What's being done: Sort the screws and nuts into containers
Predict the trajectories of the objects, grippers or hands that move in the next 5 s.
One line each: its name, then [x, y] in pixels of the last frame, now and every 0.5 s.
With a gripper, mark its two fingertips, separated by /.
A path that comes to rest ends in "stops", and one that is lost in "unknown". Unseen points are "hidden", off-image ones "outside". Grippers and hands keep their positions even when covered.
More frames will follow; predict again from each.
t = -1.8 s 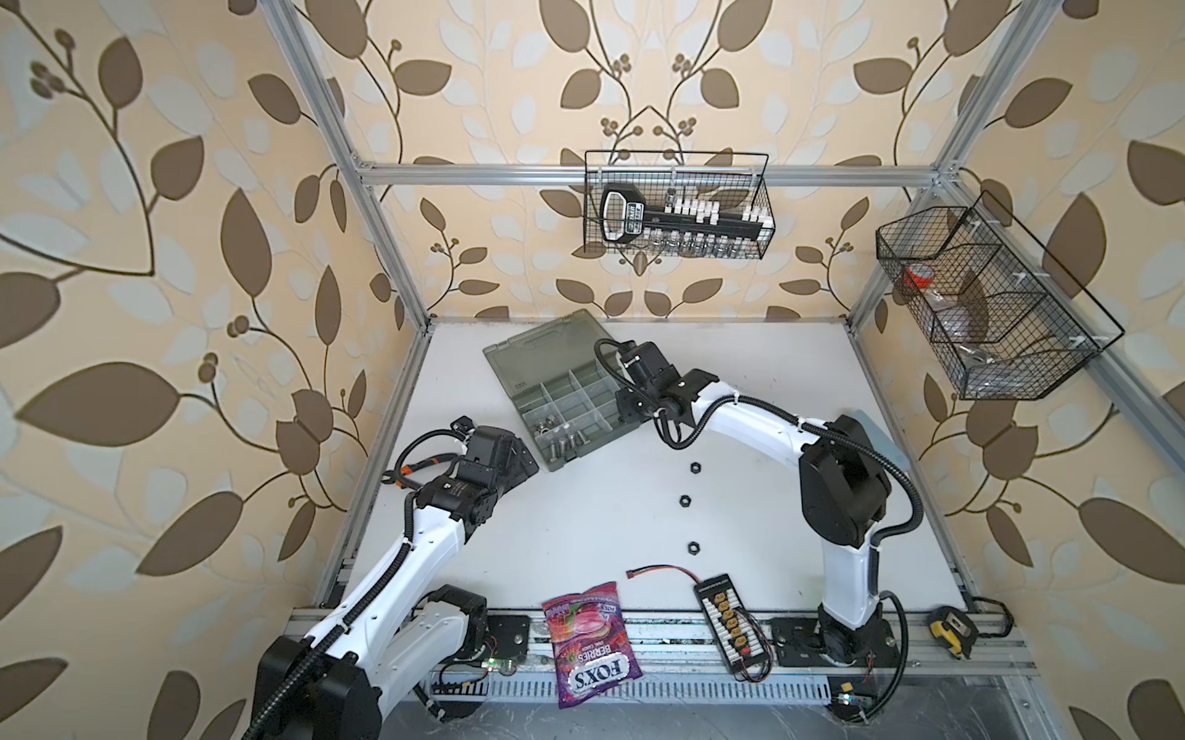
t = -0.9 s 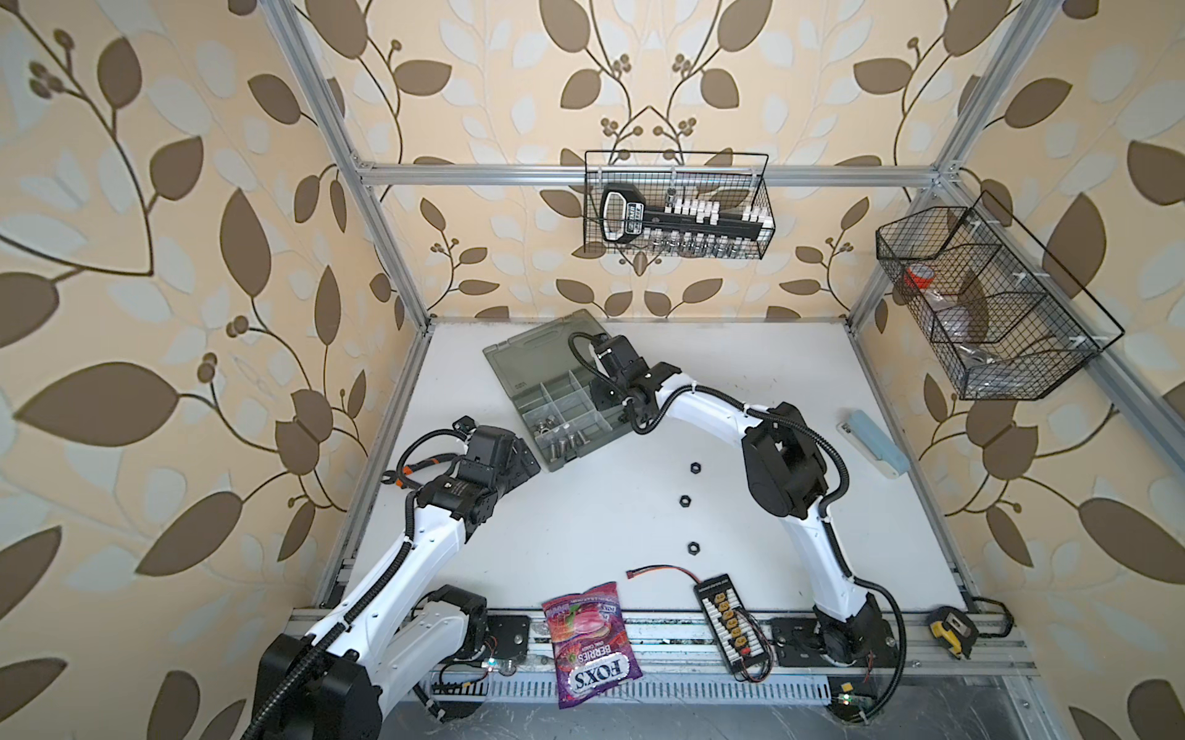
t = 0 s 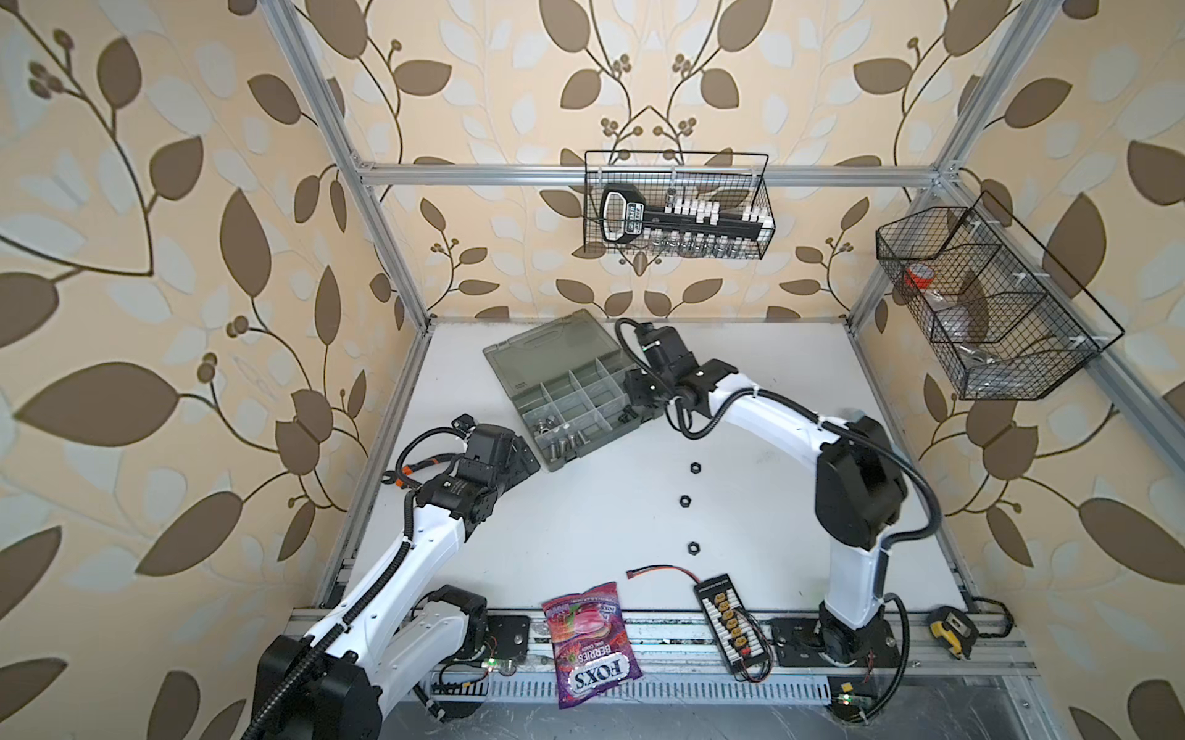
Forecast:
black hex nut: [694, 468] [694, 468] [694, 468] hidden hidden hidden hidden hidden hidden hidden [600, 400]
robot's right gripper: [625, 385]/[645, 381] [687, 442]/[711, 441] [686, 456]/[709, 455] [689, 464]/[705, 463] [690, 469]/[702, 468] [690, 467]/[698, 466] [641, 404]/[649, 402] [607, 394]/[614, 392] [595, 393]/[602, 391] [589, 389]/[604, 384] [616, 391]/[633, 387]

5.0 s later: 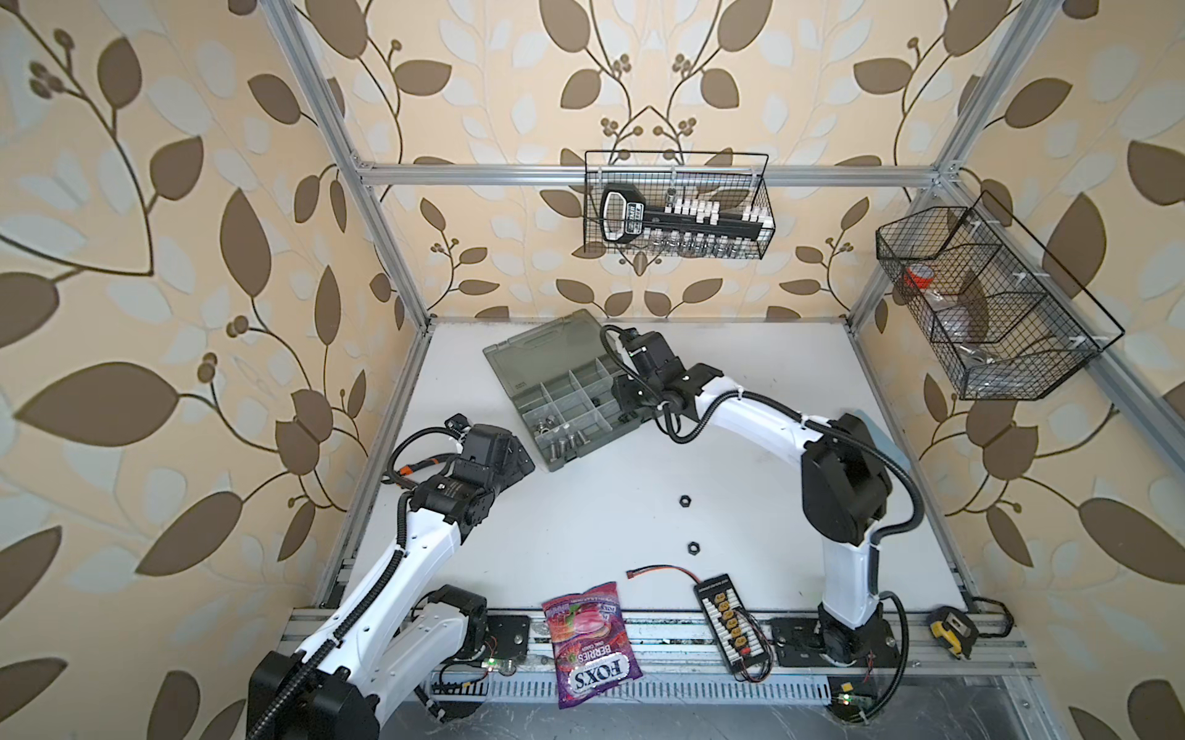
black hex nut: [685, 501] [685, 501] hidden hidden hidden hidden hidden hidden hidden hidden [598, 400]
robot's right gripper: [612, 390]/[629, 386] [668, 450]/[688, 445] [676, 490]/[698, 485] [676, 502]/[697, 496] [678, 503]/[692, 499] [679, 502]/[688, 500] [664, 478]/[673, 476] [617, 415]/[625, 412] [602, 388]/[610, 385] stops

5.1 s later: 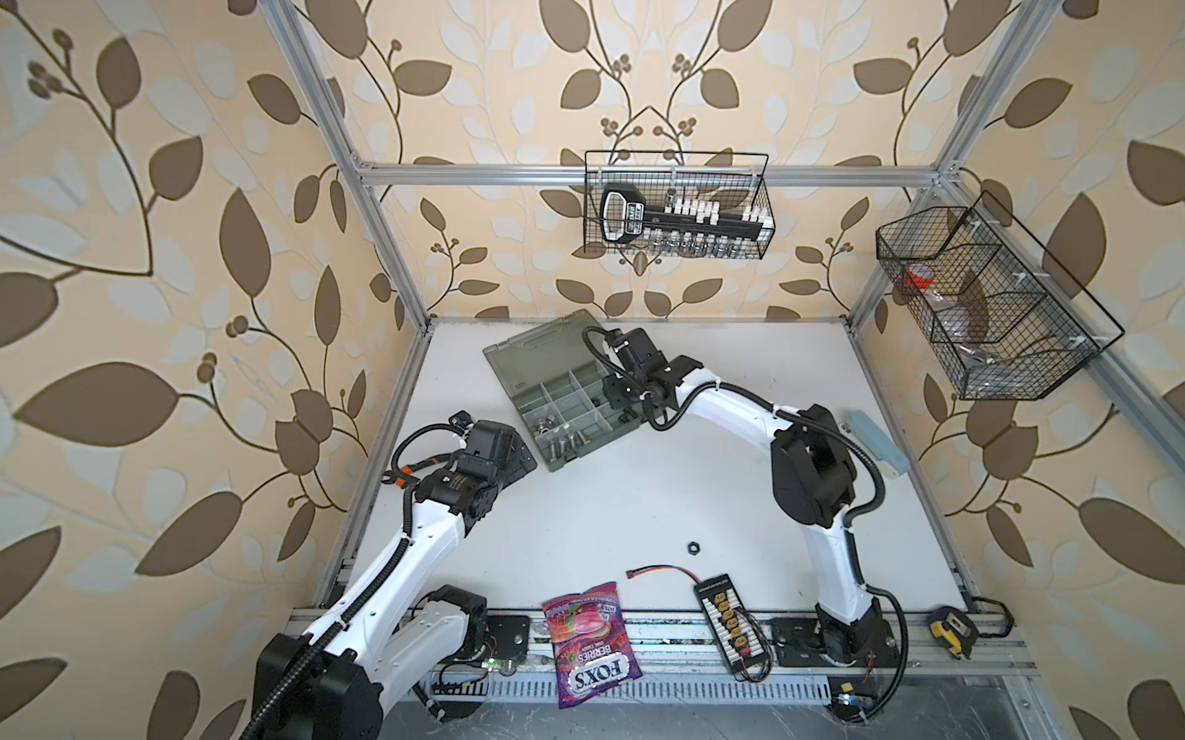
robot's right gripper: [605, 391]/[623, 385] [643, 424]/[663, 417] [663, 486]/[683, 479] [684, 530]/[701, 523] [686, 549]/[702, 542] [686, 554]/[701, 546] [687, 554]/[697, 549] [688, 553]/[696, 549] [655, 493]/[663, 489] [615, 397]/[623, 394] [604, 386]/[611, 383]

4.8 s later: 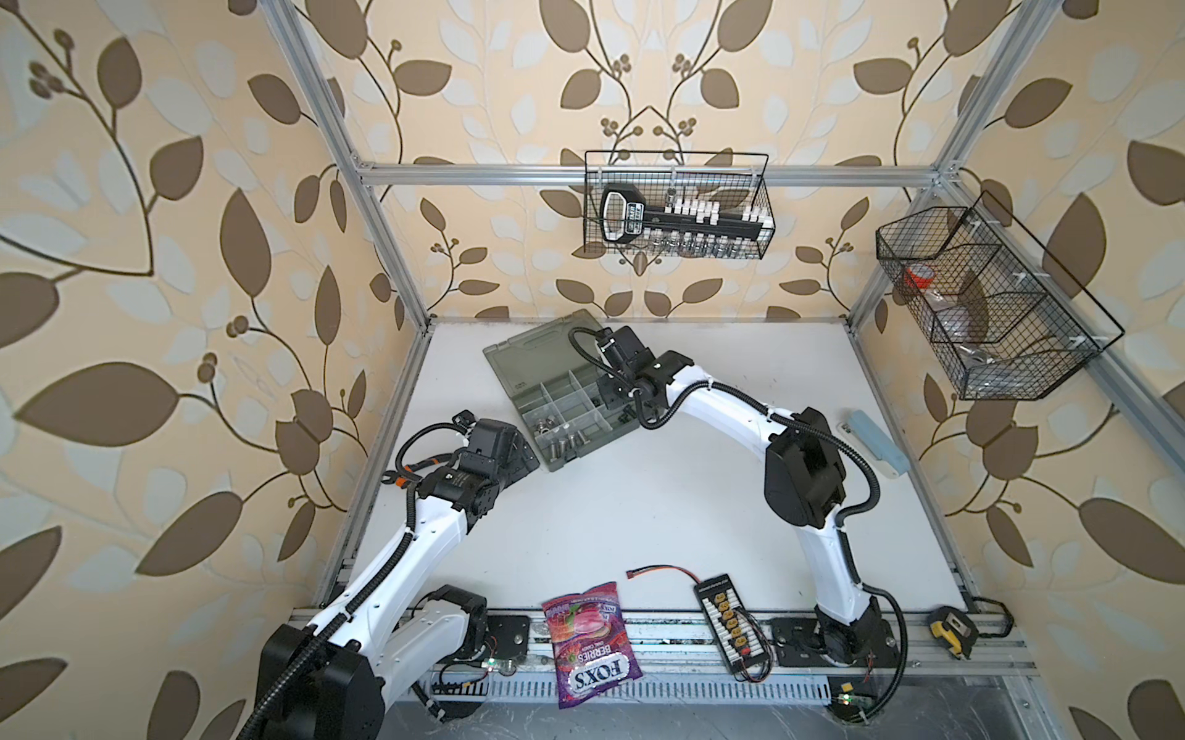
robot's left gripper: [481, 476]/[524, 450] [481, 477]/[523, 451] [480, 477]/[523, 452] [471, 468]/[516, 445] [461, 458]/[509, 438] [456, 453]/[505, 438] [457, 449]/[506, 441] [463, 448]/[508, 440] [478, 434]/[520, 429] stops
robot's right gripper: [609, 388]/[616, 384] [598, 392]/[605, 389] [597, 390]/[614, 383] [620, 371]/[645, 362] [717, 372]/[765, 374] [768, 395]/[817, 402] [805, 406]/[856, 419] [810, 409]/[859, 424] [807, 411]/[856, 423] [781, 423]/[827, 428] [766, 420]/[809, 416]

